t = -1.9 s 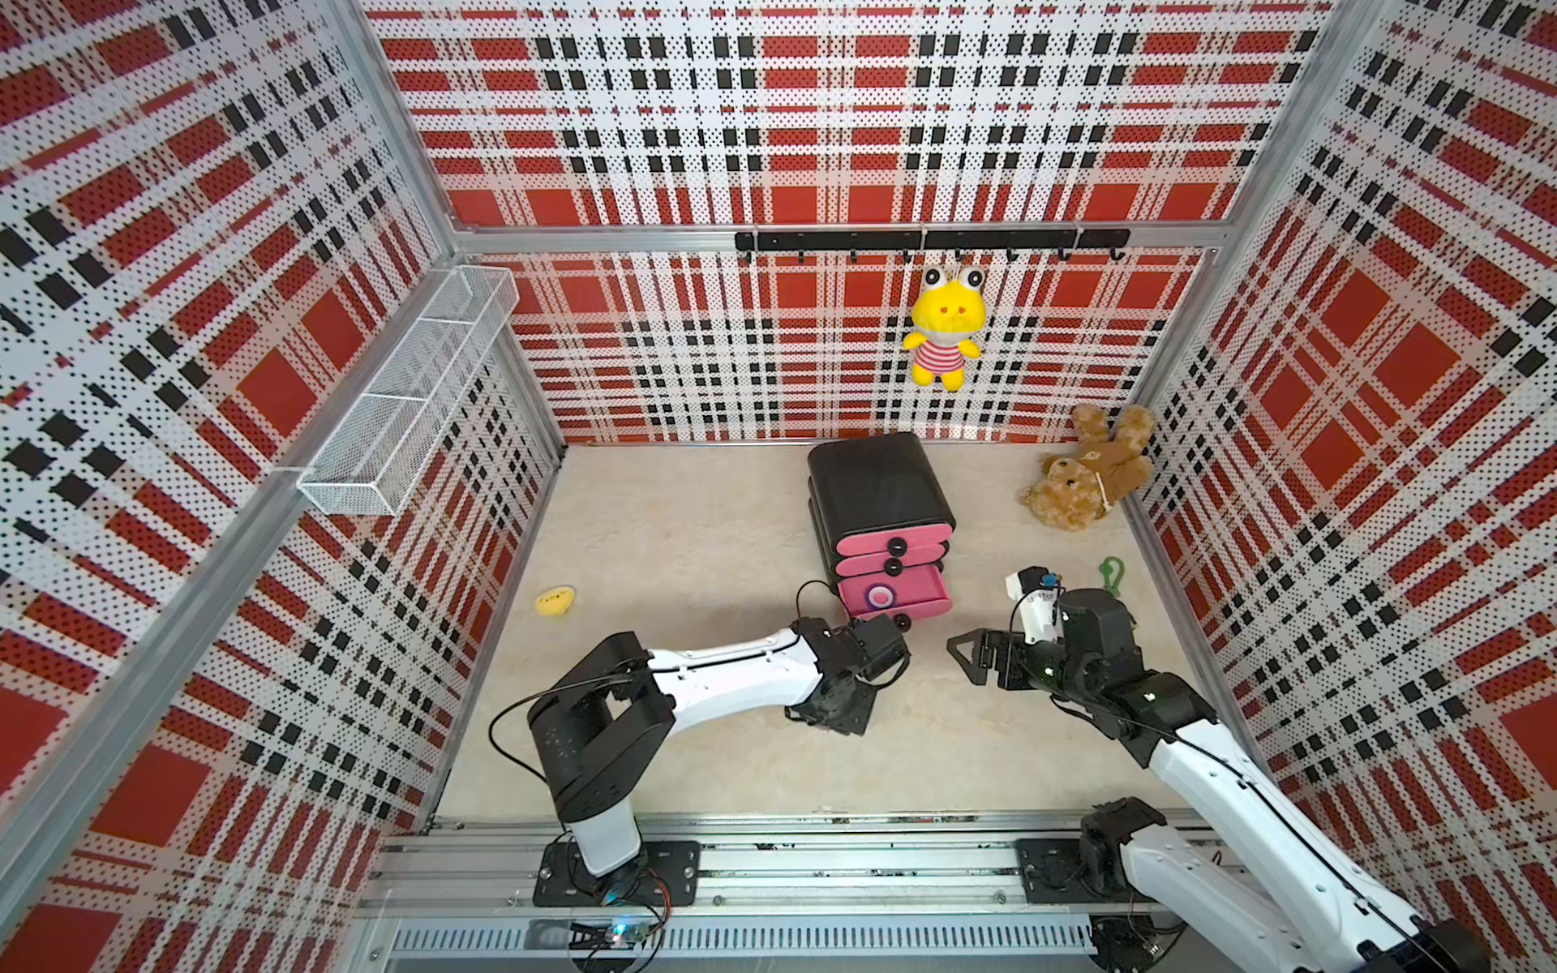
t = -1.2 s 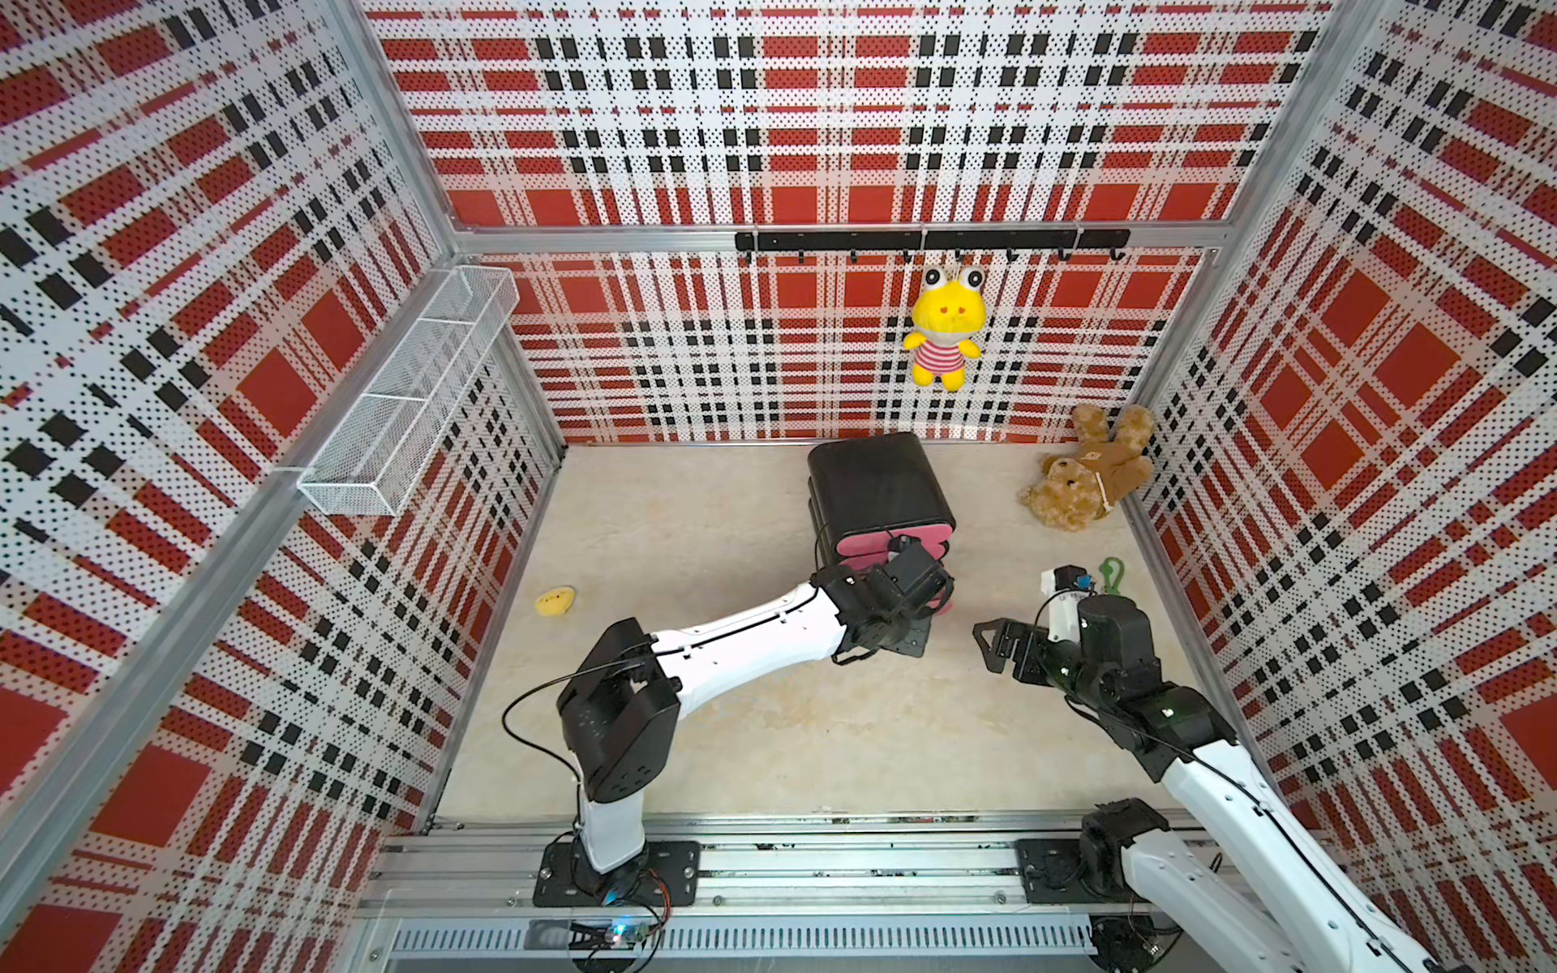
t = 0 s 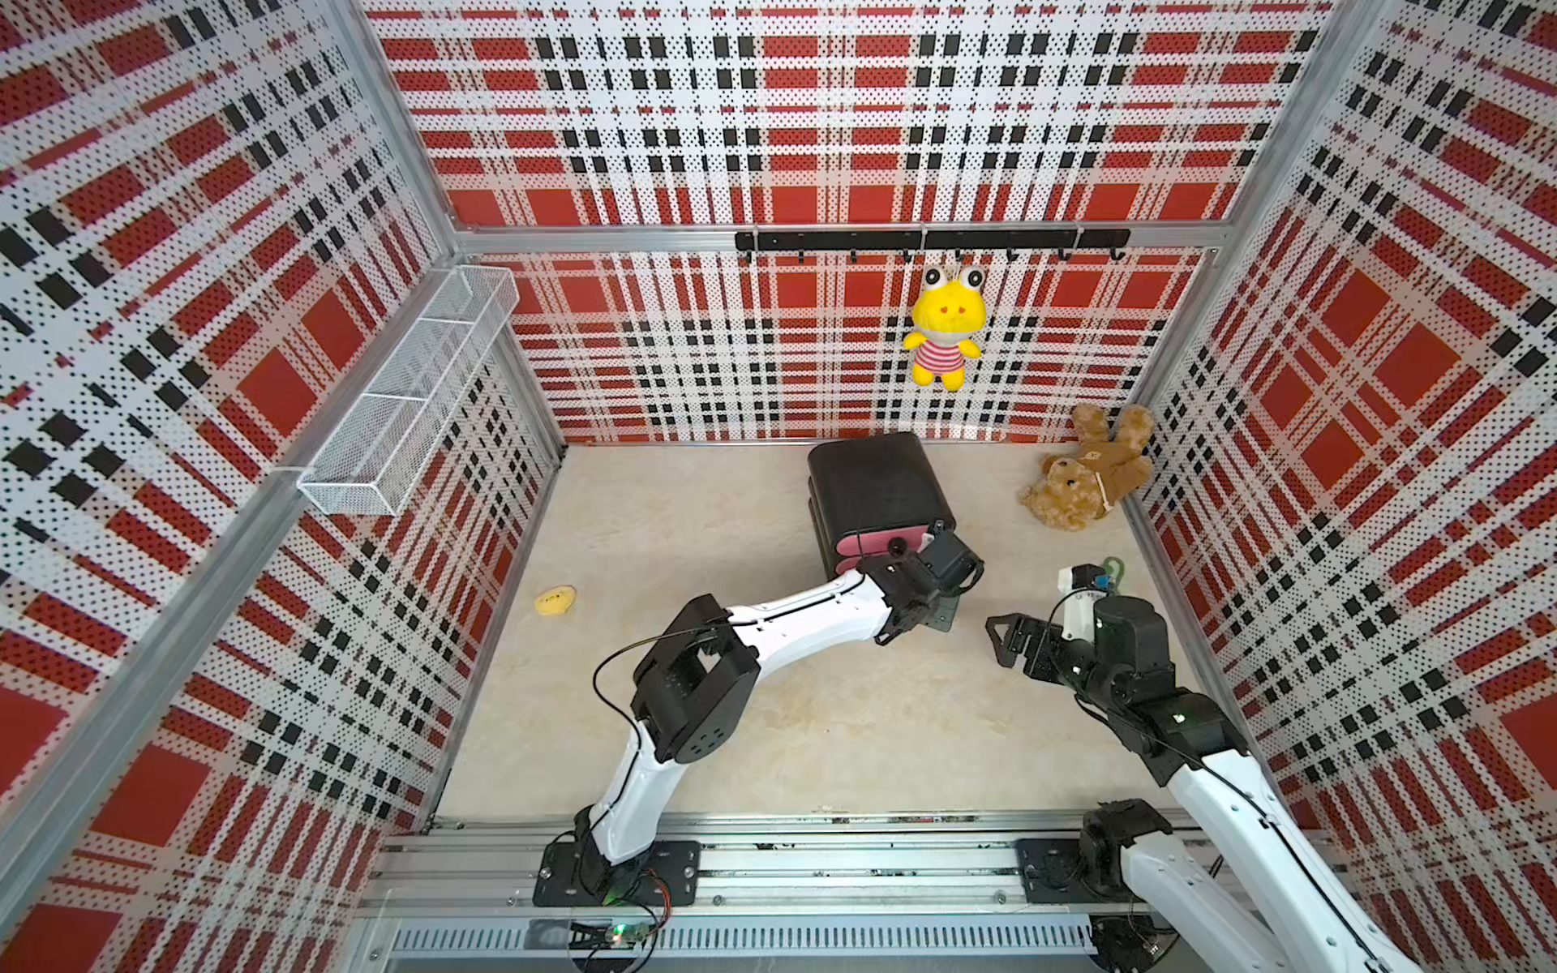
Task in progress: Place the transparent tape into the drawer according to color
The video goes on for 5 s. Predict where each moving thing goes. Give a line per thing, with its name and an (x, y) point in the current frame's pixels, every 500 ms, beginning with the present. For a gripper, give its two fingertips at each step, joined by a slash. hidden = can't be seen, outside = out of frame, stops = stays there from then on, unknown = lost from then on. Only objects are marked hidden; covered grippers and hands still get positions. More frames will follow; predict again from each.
robot's left gripper: (923, 594)/(934, 598) (922, 589)/(933, 593) (915, 592)/(927, 597) (902, 585)/(933, 597) (907, 586)/(945, 602) (854, 537)/(919, 550) (813, 521)/(866, 518) stops
robot's right gripper: (988, 623)/(1042, 636) (989, 622)/(1042, 636) (988, 623)/(1041, 636) (988, 623)/(1042, 636) (985, 625)/(1037, 638) (964, 636)/(1013, 646) (925, 642)/(976, 644) (898, 632)/(949, 632) (895, 629)/(927, 627) (889, 625)/(916, 623) (889, 618)/(911, 617)

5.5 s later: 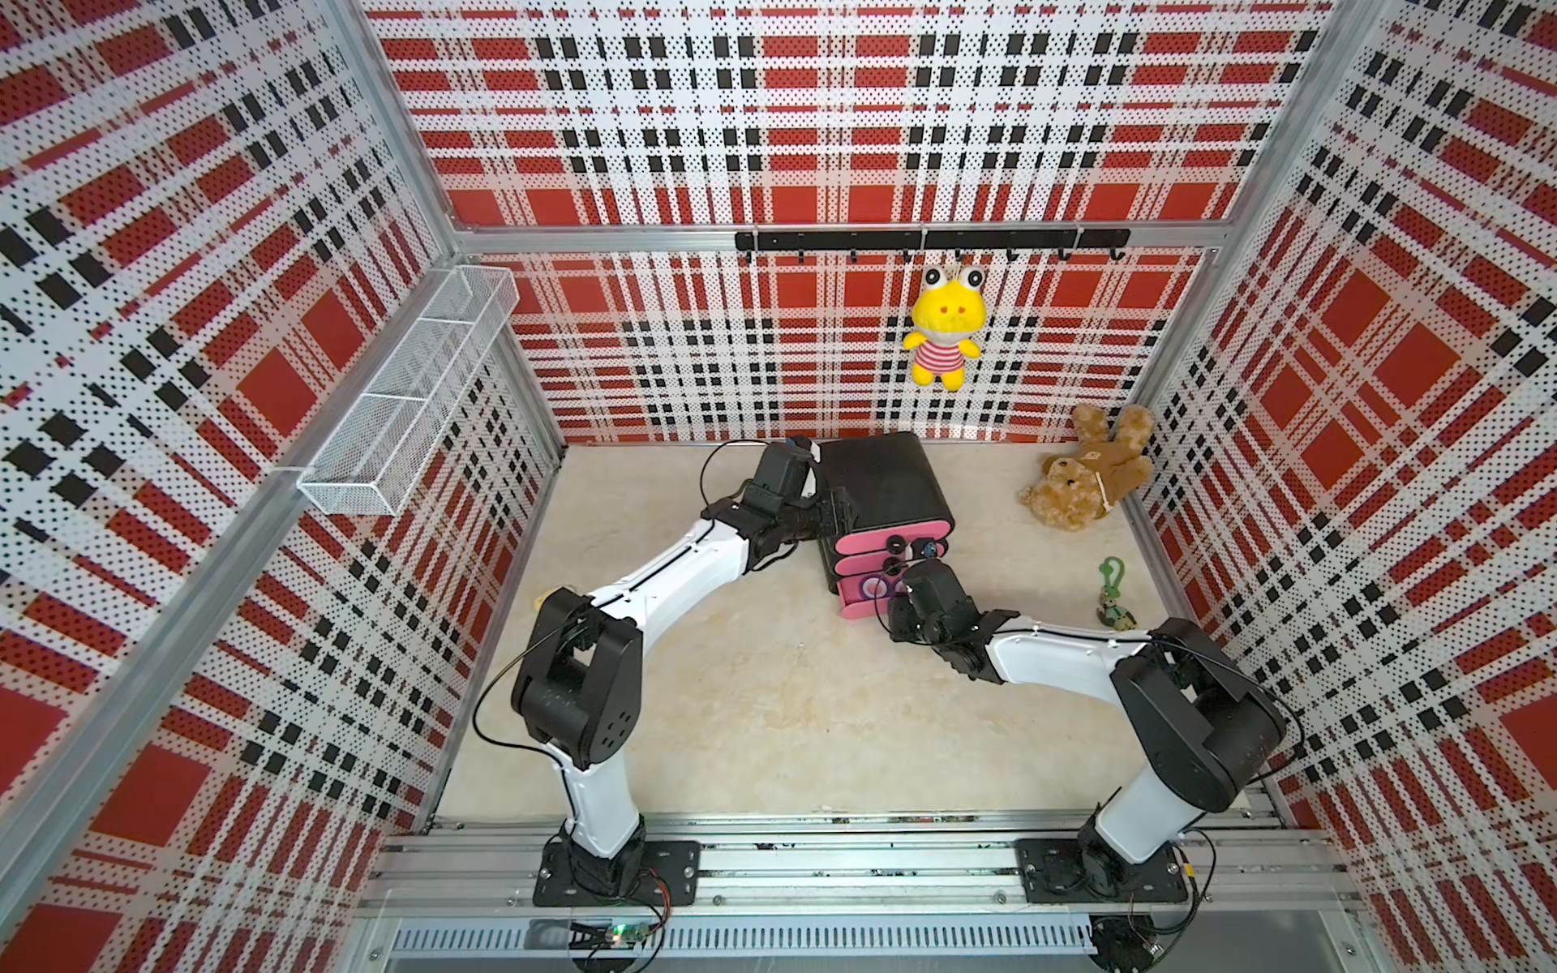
robot's left gripper: (822, 516)/(857, 511) (821, 516)/(855, 510) (821, 513)/(856, 507) (822, 513)/(856, 507) (823, 513)/(858, 508) (824, 513)/(858, 508) (824, 513)/(859, 508) (826, 514)/(861, 509) (824, 516)/(866, 511) (793, 480)/(852, 476) (685, 550)/(749, 541)
robot's right gripper: (887, 605)/(909, 604) (882, 591)/(907, 591) (874, 576)/(899, 576) (874, 586)/(905, 585) (879, 606)/(909, 605) (878, 591)/(905, 590) (878, 586)/(907, 585) (877, 579)/(909, 579) (876, 577)/(913, 577) (912, 563)/(972, 563) (1006, 540)/(1072, 549)

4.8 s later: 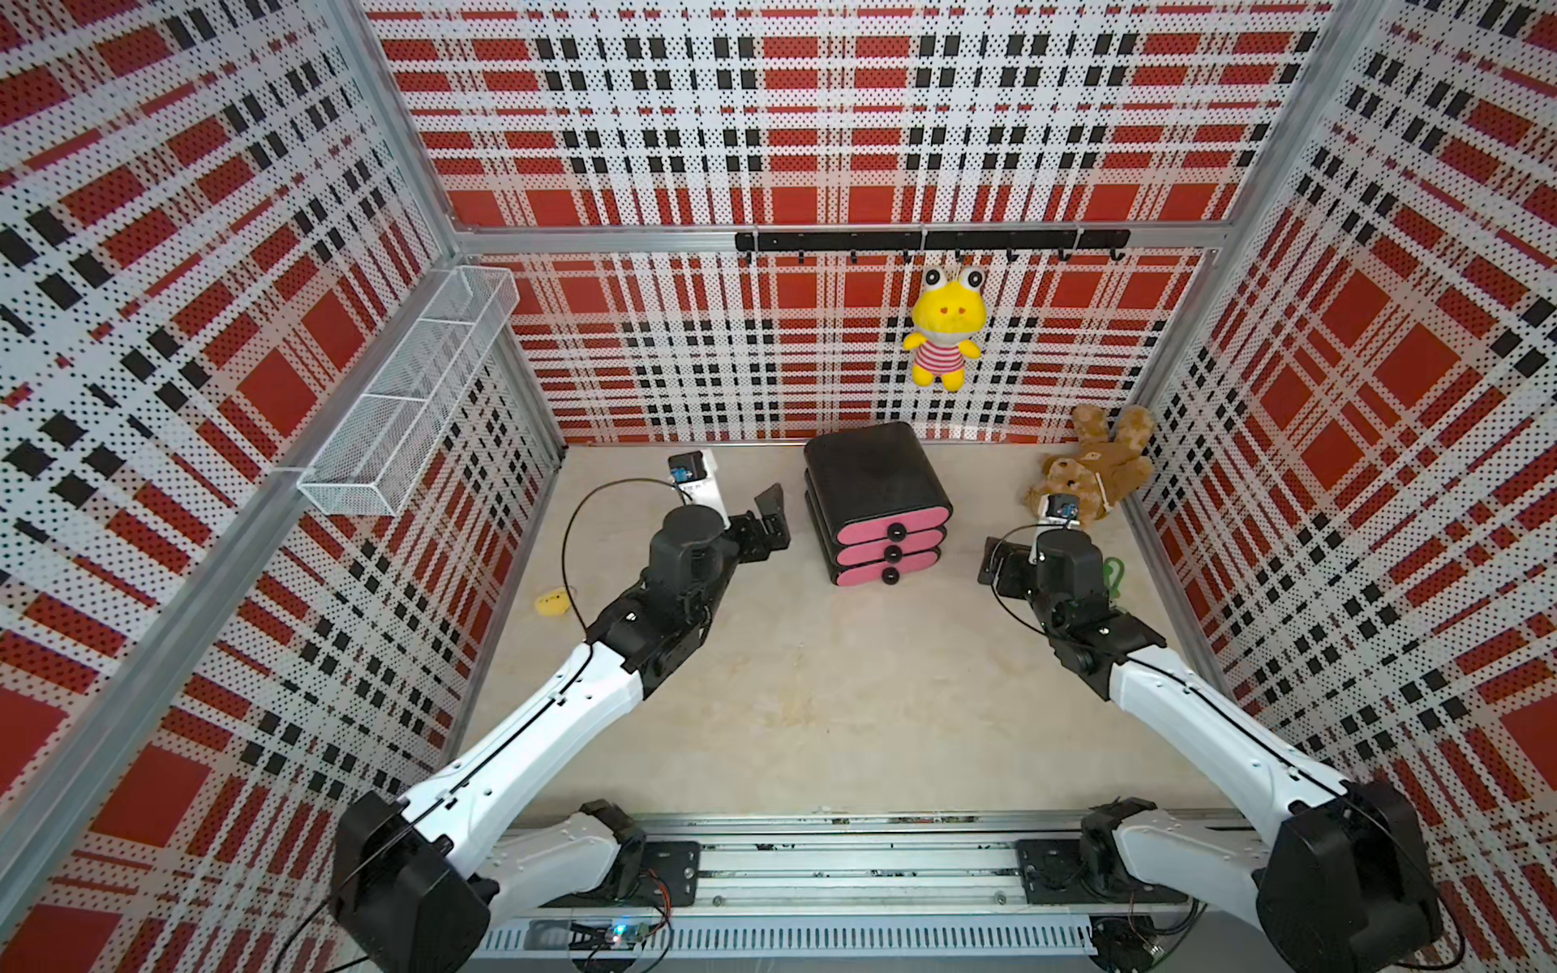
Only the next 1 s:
robot's left gripper: (714, 499)/(778, 488) (629, 597)/(694, 584) (594, 588)/(658, 573)
robot's right gripper: (987, 541)/(1051, 551) (1027, 566)/(1091, 574) (1027, 570)/(1090, 579)

